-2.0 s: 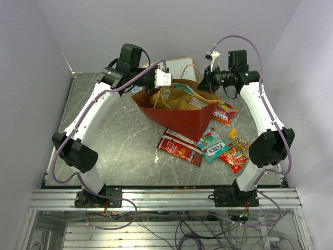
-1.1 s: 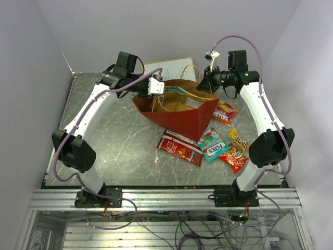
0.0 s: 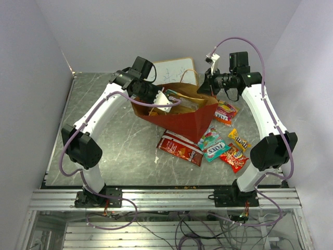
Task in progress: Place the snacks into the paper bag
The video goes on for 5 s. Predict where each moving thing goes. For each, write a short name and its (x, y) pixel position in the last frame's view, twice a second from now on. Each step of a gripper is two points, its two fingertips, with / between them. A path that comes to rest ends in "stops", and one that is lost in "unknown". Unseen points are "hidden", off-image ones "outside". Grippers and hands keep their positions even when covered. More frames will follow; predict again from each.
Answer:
red paper bag: (178, 109) (178, 109) (178, 109) (178, 108) (178, 108) (178, 108) (178, 107) (177, 107) (163, 102) (144, 114) (132, 123)
gold and teal snack bag: (181, 104) (177, 105) (177, 106) (178, 108) (178, 105) (177, 105) (175, 105) (172, 105) (161, 102) (140, 108) (130, 110)
robot's left gripper: (158, 96)/(158, 96) (151, 97)/(151, 97) (153, 100)/(153, 100) (158, 104)/(156, 106) (158, 89)/(154, 103) (137, 79)/(148, 91) (126, 102)/(141, 109) (139, 112)/(140, 112) (132, 98)/(132, 98) (107, 99)/(107, 99) (104, 99)/(104, 99)
robot's right gripper: (197, 92)/(198, 91) (198, 91)/(199, 90) (198, 89)/(198, 89) (197, 90)/(197, 89) (196, 91)/(196, 90) (196, 88)/(196, 88) (196, 88)/(196, 88) (192, 89)/(192, 88) (176, 94)/(176, 93) (152, 102)/(153, 101) (140, 111)/(144, 108)

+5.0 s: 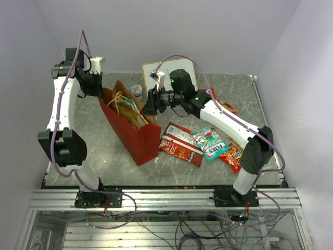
red paper bag: (132, 123) (130, 117) stops
gold and teal snack bag: (130, 110) (137, 108) (137, 107) (137, 107) (138, 107) (141, 107) (145, 110) (146, 115) stops
robot's left gripper: (105, 96)/(105, 96) (117, 83)/(119, 83) (94, 63)/(112, 67) (94, 97)/(114, 102) (108, 107)/(118, 109) (114, 105)/(114, 105) (114, 100)/(114, 100) (116, 101)/(116, 101) stops
robot's right gripper: (140, 112)/(145, 109) (143, 121)/(150, 113) (142, 124)/(148, 115) (143, 122)/(149, 113) (143, 121)/(149, 112) (152, 125)/(158, 109) (167, 128)/(170, 108) (181, 135)/(186, 124) (178, 131)/(185, 122) (179, 135)/(184, 128) (181, 135)/(182, 134)

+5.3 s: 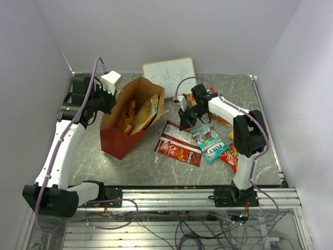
red paper bag: (131, 117) (131, 116) (131, 116) (133, 118) (134, 119) stops
gold and teal snack bag: (145, 115) (144, 114) (145, 114) (145, 117) (146, 119) hidden hidden (153, 118) stops
red Doritos bag: (180, 144) (188, 123) (194, 96) (175, 92) (161, 107) (155, 110) (151, 110) (146, 116) (143, 121) (141, 123) (140, 123)
robot's left gripper: (117, 102)/(117, 102) (116, 102)/(116, 102) (117, 102)/(117, 102) (120, 102)/(120, 102) (124, 101)/(124, 101) (127, 104)/(127, 104) stops
robot's right gripper: (180, 130)/(180, 129) (185, 109)/(185, 108) (192, 82)/(192, 81) (179, 63)/(180, 62) (153, 87)/(154, 86) (151, 86)/(152, 86) (152, 78)/(152, 78) (142, 95)/(142, 95) (142, 103)/(144, 103) (142, 106)/(150, 104) (144, 113)/(145, 112)

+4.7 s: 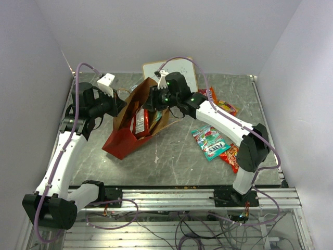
red Doritos bag: (140, 123) (139, 123) (139, 122) (139, 120) (136, 117) (137, 119) stops
orange Fox's candy bag: (224, 113) hidden hidden (224, 113) (224, 113) (224, 113) (223, 111) (217, 104) (208, 87) (188, 87) (159, 96)
robot's left gripper: (127, 103)/(127, 103) (127, 103)/(127, 103) (126, 103)/(126, 103) (124, 102)/(124, 102) (119, 101)/(119, 101) stops
robot's right gripper: (143, 107)/(148, 106) (144, 113)/(145, 112) (141, 101)/(151, 90) (196, 88)/(210, 80) (219, 117)/(231, 110) (223, 125)/(232, 119) (225, 123)/(227, 121) (226, 116)/(226, 116) (224, 87)/(224, 86) (189, 77)/(190, 76) (158, 93)/(158, 92)

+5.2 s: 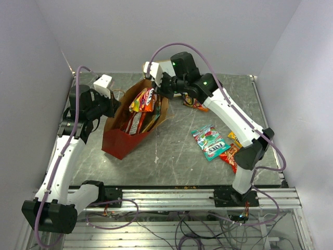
gold and teal snack bag: (150, 116) (152, 117) (153, 117) (155, 118) (156, 119) (156, 120) (155, 119) (155, 118) stops
orange Fox's candy bag: (144, 101) (144, 104) (144, 108) (146, 111) (147, 113) (147, 115) (142, 115) (141, 113) stops
robot's right gripper: (153, 92)/(154, 91) (147, 99)/(147, 98) (147, 99)/(148, 93) (149, 103)/(151, 96) (156, 104)/(158, 96) (157, 112)/(158, 104) (152, 113)/(153, 106) (148, 106)/(150, 98) (176, 79)/(184, 68) (208, 84)/(219, 79) (208, 100)/(220, 100)

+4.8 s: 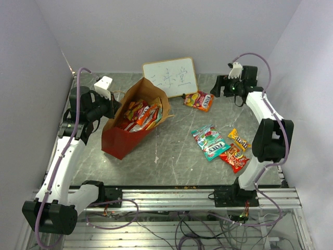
orange Fox's candy bag: (199, 101) (199, 101) (199, 101) (201, 101) (211, 99) (216, 93) (187, 74) (155, 88) (134, 104) (125, 113) (125, 119)
robot's right gripper: (211, 92)/(223, 91) (205, 105)/(216, 106) (205, 105)/(210, 106) (209, 105)/(209, 105) (223, 97)/(223, 98) (225, 83)/(226, 83) (195, 68)/(195, 68) (153, 80)/(153, 80) (128, 98)/(128, 97) (119, 112)/(119, 112) (119, 125)/(120, 125)

